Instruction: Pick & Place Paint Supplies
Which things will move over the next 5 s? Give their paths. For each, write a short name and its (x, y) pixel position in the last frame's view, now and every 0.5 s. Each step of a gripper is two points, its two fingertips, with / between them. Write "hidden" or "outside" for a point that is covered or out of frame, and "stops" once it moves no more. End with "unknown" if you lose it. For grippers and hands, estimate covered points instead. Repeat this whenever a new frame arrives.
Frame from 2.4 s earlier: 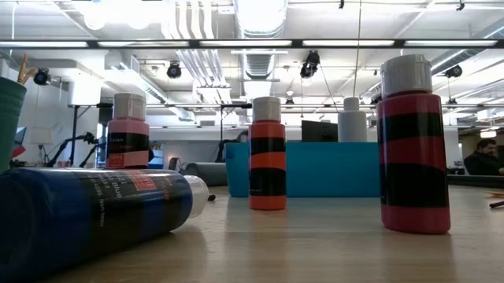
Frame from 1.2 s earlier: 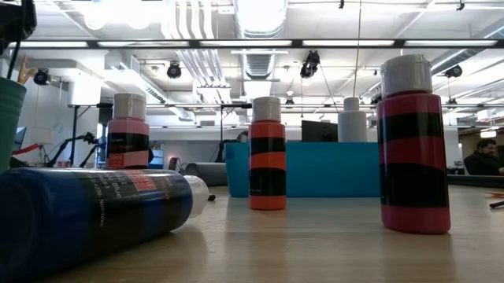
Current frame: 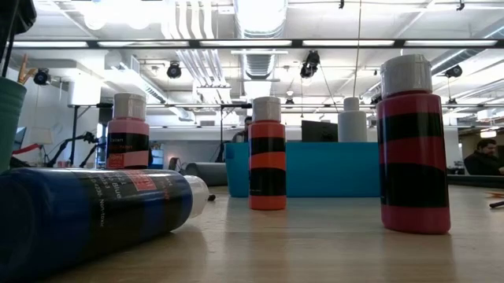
wooden paintbrush: hidden (5, 43) (3, 61) (5, 85) (6, 92) stops
robot's left gripper: outside (12, 6)/(11, 4) (13, 47)/(11, 46) (8, 65)/(2, 60) outside outside outside outside outside outside outside

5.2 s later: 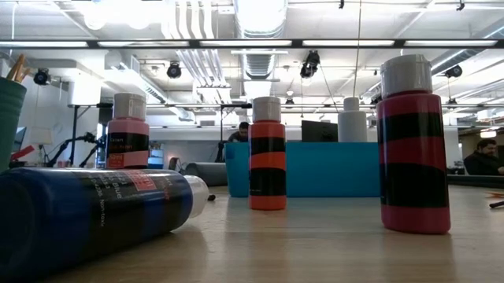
robot's left gripper: outside outside (155, 27)/(158, 26) (151, 67)/(154, 66) (143, 92)/(145, 92) (135, 108)/(139, 108) (135, 117)/(140, 117) (130, 123)/(134, 123) (130, 127)/(135, 126) (135, 118)/(139, 117) (118, 87)/(125, 85)
robot's right gripper: outside outside outside outside (326, 1)/(335, 7) (326, 9)/(335, 15) stops

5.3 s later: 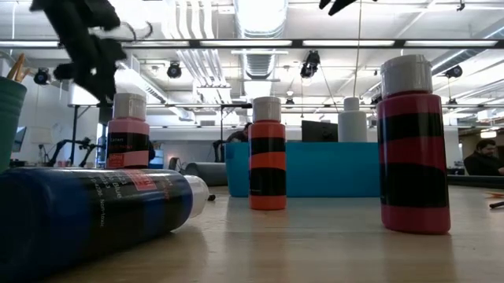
green paint bottle: hidden hidden hidden hidden hidden hidden (179, 152) (216, 153) stops
robot's left gripper: (107, 105)/(116, 102) (109, 146)/(120, 144) (125, 150)/(142, 145) (122, 152)/(141, 152) (133, 163)/(151, 165) (152, 160)/(159, 161) (169, 161)/(172, 161) (173, 162)/(175, 162) (188, 141)/(196, 138) (199, 132)/(210, 130) (209, 144)/(223, 144)

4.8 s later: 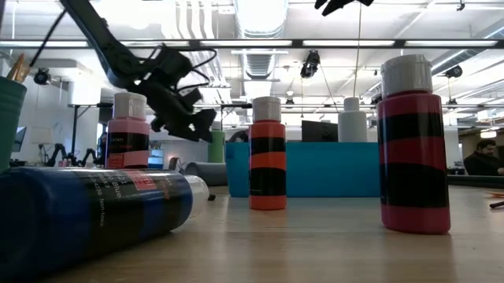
green paint bottle: (216, 153) (217, 153) (218, 153) (220, 153) (222, 153) (228, 149) (235, 144) (242, 123) (249, 56) (255, 24) (257, 18)
robot's left gripper: (201, 139)/(214, 139) (208, 147)/(225, 147) (214, 146)/(234, 143) (216, 151)/(237, 151) (218, 153)/(234, 153) (227, 154)/(237, 153) (242, 153)/(251, 151) (247, 121)/(253, 116) (253, 53)/(255, 41) (260, 16)/(260, 0) (260, 15)/outside
robot's right gripper: (314, 9)/(321, 15) (317, 11)/(326, 19) (317, 11)/(326, 19) (318, 11)/(326, 19) (318, 11)/(326, 19) (318, 12)/(325, 19) (318, 11)/(326, 19) (316, 9)/(322, 17) outside outside outside

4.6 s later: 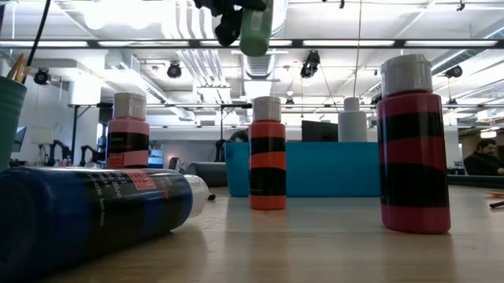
green paint bottle: (257, 20) (257, 18) (257, 16) (257, 15) (257, 14) (268, 16) (281, 19) (295, 21) (315, 55) (339, 86) (361, 126)
robot's left gripper: (260, 18)/(259, 2) (260, 14)/outside (261, 13)/outside (261, 12)/outside (261, 13)/outside (257, 20)/outside (251, 30)/(249, 3) (227, 50)/(232, 34) (222, 21)/(230, 6) (220, 22)/(229, 8) (219, 23)/(228, 10)
robot's right gripper: outside outside outside outside outside outside outside outside (309, 19)/(313, 26) (332, 50)/(339, 56) (349, 83)/(355, 87)

